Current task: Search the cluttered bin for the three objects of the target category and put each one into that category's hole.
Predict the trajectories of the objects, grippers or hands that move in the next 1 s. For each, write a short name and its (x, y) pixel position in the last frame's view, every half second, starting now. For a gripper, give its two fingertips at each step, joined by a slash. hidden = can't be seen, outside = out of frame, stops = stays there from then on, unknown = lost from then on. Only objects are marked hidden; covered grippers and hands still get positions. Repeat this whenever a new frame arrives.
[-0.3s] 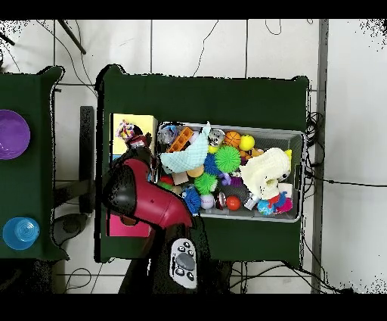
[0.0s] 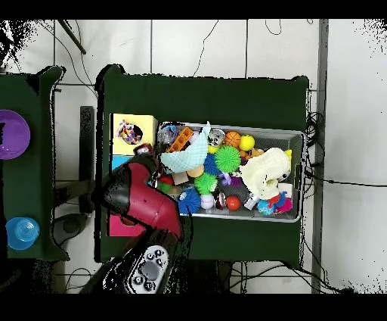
gripper: (161, 149)/(161, 149) (159, 160)/(159, 160) (162, 151)/(162, 151)

